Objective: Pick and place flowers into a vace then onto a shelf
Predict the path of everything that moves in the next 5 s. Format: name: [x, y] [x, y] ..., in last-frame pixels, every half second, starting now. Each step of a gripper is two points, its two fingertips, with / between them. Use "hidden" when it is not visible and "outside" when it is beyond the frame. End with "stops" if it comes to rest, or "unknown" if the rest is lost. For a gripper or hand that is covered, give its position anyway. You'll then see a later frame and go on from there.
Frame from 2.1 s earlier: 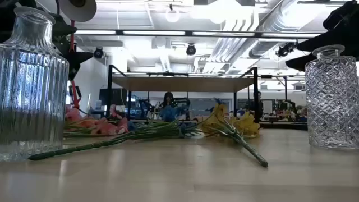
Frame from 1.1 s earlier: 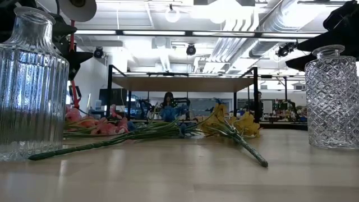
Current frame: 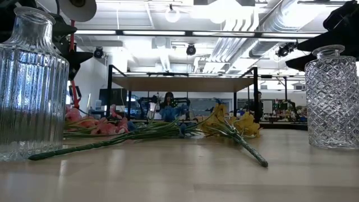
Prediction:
robot's left gripper: [93, 58]/[76, 31] [93, 58]/[76, 31] [100, 56]/[89, 30] [100, 54]/[100, 30] [100, 51]/[98, 26] [99, 52]/[98, 28] [100, 51]/[98, 26] [101, 56]/[100, 31] [99, 69]/[102, 45] [99, 70]/[102, 47] [98, 71]/[102, 48]
robot's right gripper: [296, 49]/[285, 64] [296, 49]/[285, 64] [297, 44]/[286, 65] [283, 29]/[284, 56] [287, 18]/[287, 44] [288, 23]/[291, 47] [271, 17]/[273, 43] [259, 50]/[272, 66] [255, 65]/[270, 80] [253, 85]/[269, 97] [256, 100]/[272, 110]

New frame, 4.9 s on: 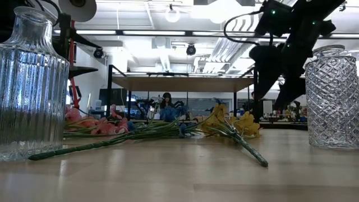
diamond-patterned glass vase: [334, 98] [334, 98] [334, 98] [323, 99] [306, 99] [290, 100] [273, 100] [265, 101] [263, 101] [261, 101] [257, 102]
robot's left gripper: [98, 71]/[102, 48] [98, 72]/[102, 49] [98, 76]/[102, 52] [98, 76]/[102, 52] [98, 75]/[102, 51] [103, 45]/[103, 19] [125, 55]/[133, 38] [137, 50]/[141, 41] [139, 51]/[147, 35] [144, 58]/[154, 40] [144, 57]/[152, 42]
robot's right gripper: [256, 99]/[273, 110] [290, 89]/[296, 98] outside/[345, 88] [358, 105]/[326, 113] [298, 120]/[286, 125] [308, 125]/[296, 134] outside/[352, 148] [293, 107]/[299, 122] [285, 97]/[282, 105] [263, 101]/[263, 109] [241, 111]/[246, 118]

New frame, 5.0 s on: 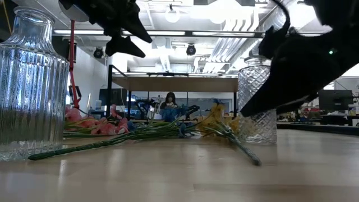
diamond-patterned glass vase: [257, 102] [254, 101] [287, 99] [320, 97] [352, 94] [353, 95] [353, 95] [349, 95] [345, 95] [321, 95] [287, 98]
yellow flower bunch: [227, 129] [224, 129] [224, 129] [224, 129] [224, 129] [225, 129] [226, 128] [240, 113] [267, 48] [272, 0] [263, 2]
robot's left gripper: [144, 57]/[152, 42] [144, 56]/[148, 47] [153, 73]/[155, 66] [188, 52]/[201, 37] [207, 98]/[241, 80] [202, 125]/[240, 111] [199, 139]/[224, 134] [235, 119]/[238, 119] [247, 38]/[250, 36] outside [254, 3]/[257, 0]
robot's right gripper: [241, 111]/[246, 118] [236, 113]/[247, 121] [248, 118]/[258, 127] [309, 136]/[304, 137] outside/[340, 139] outside/[337, 137] [357, 140]/[335, 135] [352, 140]/[332, 135] [340, 137]/[324, 132] [327, 145]/[305, 137] [293, 139]/[279, 134]

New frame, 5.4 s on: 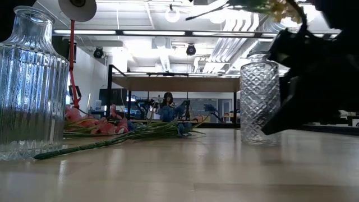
yellow flower bunch: [255, 4] [252, 9] [249, 12] [250, 10] hidden hidden [252, 0] [249, 7] [256, 23] [261, 38] [260, 43]
robot's left gripper: [240, 4]/[242, 2] [235, 7]/[238, 5] [235, 9]/[238, 7] [235, 13]/[238, 11] [246, 9]/[248, 7] [280, 3]/[282, 0] outside outside outside [259, 41]/[261, 36] [260, 56]/[265, 40]
robot's right gripper: [266, 137]/[257, 130] [266, 108]/[265, 107] [272, 102]/[277, 104] [252, 105]/[261, 106] [242, 106]/[252, 107] [250, 107]/[258, 110] [255, 111]/[261, 115] [251, 115]/[258, 119] [251, 117]/[257, 121] [253, 120]/[258, 123] [255, 123]/[261, 125]

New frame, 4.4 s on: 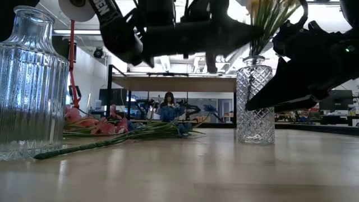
yellow flower bunch: [261, 36] [260, 42] [259, 47] [259, 48] [260, 48] [261, 49] [265, 50] [258, 55] stops
blue flower bunch: [143, 132] [143, 132] [143, 132] [143, 132] [147, 130] [152, 129] [175, 118] [223, 48] hidden [232, 0] [234, 0]
ribbed glass vase: [28, 90] [28, 90] [28, 90] [28, 90] [25, 89] [22, 89] stops
robot's left gripper: [260, 33]/[262, 30] [261, 56]/[265, 43] [221, 75]/[230, 52] [145, 99]/[164, 85] [128, 132]/[155, 122] [137, 140]/[153, 138] [176, 123]/[179, 123] [218, 52]/[221, 51] outside outside outside
robot's right gripper: [252, 119]/[258, 122] [255, 123]/[260, 125] [256, 124]/[261, 126] [256, 124]/[261, 126] [254, 124]/[259, 126] [254, 125]/[260, 126] [267, 140]/[271, 137] [278, 141]/[280, 137] [283, 144]/[284, 140] stops

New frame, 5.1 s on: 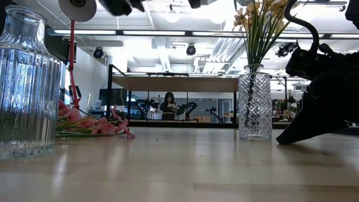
blue flower bunch: [234, 0] [240, 0] [247, 0] [247, 1] [247, 1] [248, 1] [250, 0] [251, 3] [252, 9] [253, 16] [254, 27]
robot's left gripper: outside outside outside outside outside outside outside outside outside outside [260, 17]/[260, 15]

